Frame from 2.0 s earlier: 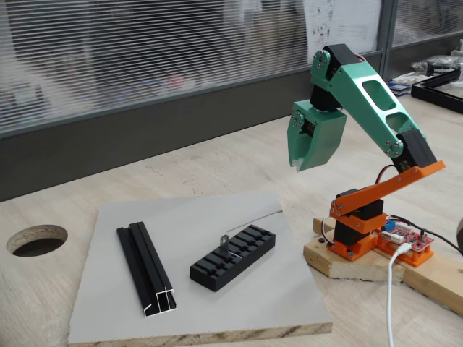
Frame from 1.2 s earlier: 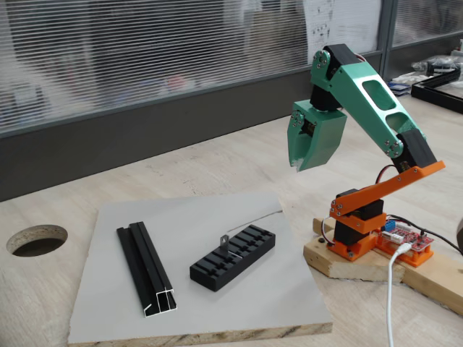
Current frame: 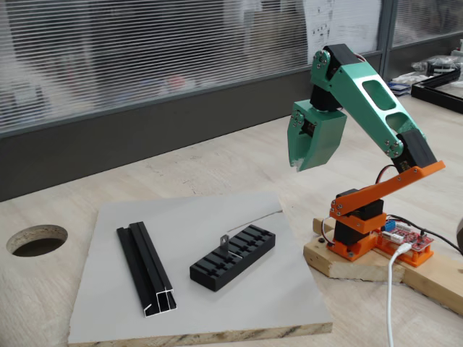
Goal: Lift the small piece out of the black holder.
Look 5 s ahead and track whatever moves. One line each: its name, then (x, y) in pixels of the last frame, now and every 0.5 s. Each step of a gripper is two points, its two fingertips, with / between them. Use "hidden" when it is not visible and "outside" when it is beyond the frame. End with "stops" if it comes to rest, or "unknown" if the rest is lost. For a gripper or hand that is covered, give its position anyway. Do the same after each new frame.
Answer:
gripper: (326, 177)/(322, 174) (320, 180)/(314, 178) (267, 176)/(260, 174) (241, 195)/(235, 195) (241, 195)/(235, 195) (241, 196)/(235, 195) (238, 223)/(232, 224) (239, 230)/(234, 233) (223, 229)/(218, 231) (221, 230)/(203, 236) (231, 235)/(200, 247)

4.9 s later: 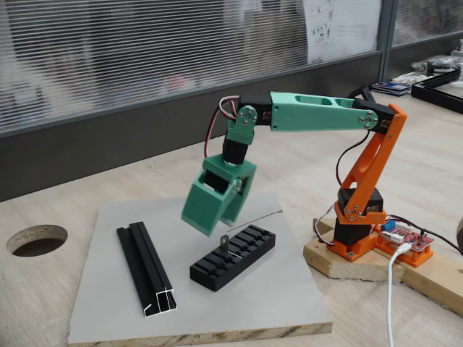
gripper: (224, 231)/(193, 242) (236, 236)/(205, 249) (242, 246)/(210, 262) (230, 240)/(197, 253) (230, 243)/(198, 258) (231, 245)/(199, 260) (230, 247)/(199, 262) (230, 247)/(200, 262) (230, 248)/(222, 252) (230, 247)/(228, 248) (230, 247)/(228, 248)

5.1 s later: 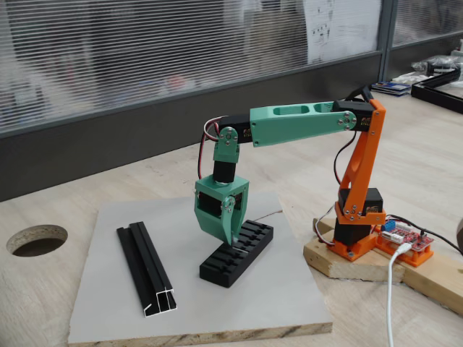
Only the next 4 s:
small metal L-bracket: (233, 242) (231, 237) (225, 216) (225, 189) (228, 168) (229, 165) stops
gripper: (230, 247)/(228, 248) (226, 237)/(224, 237) (219, 211)/(217, 211) (219, 185)/(217, 185) (226, 158)/(225, 158) stops

